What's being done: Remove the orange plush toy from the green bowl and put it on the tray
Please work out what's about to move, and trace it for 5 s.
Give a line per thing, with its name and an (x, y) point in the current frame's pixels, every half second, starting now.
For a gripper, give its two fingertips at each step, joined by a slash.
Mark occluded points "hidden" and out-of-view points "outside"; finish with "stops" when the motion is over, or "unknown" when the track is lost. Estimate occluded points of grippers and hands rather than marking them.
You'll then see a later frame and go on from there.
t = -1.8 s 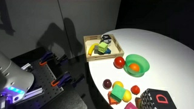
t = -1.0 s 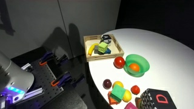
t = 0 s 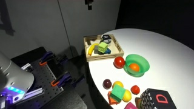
gripper: (90, 10)/(87, 5) (98, 18)/(95, 12) (108, 29)/(103, 23) (113, 35)/(106, 28) (113, 36)/(106, 28) (114, 38)/(107, 30) (122, 46)/(115, 37) (131, 51)/(123, 42) (136, 58)/(128, 48) (140, 65)/(132, 55) (141, 68)/(132, 58)

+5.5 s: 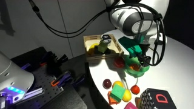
orange plush ball: (134, 68) (134, 68) (134, 68) (134, 67) (135, 67) (136, 66) (136, 65) (135, 54) (126, 47) (118, 42) (114, 43)
gripper: (140, 68)/(131, 59) (139, 70)/(131, 61) (140, 71)/(132, 61) (141, 72)/(133, 62) (139, 72)/(131, 63) (139, 71)/(132, 64) (141, 68)/(135, 61) (140, 57)/(133, 50) (131, 47)/(126, 41) (121, 43)/(116, 37) (118, 44)/(113, 39)

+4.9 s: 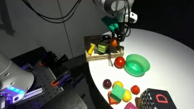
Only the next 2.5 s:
orange plush ball: (115, 42) (114, 47) (115, 49) stops
gripper: (118, 44)/(113, 39) (117, 47)/(113, 42) (119, 48)/(113, 41) (120, 46)/(114, 38) (120, 43)/(113, 36) (122, 39)/(113, 33)

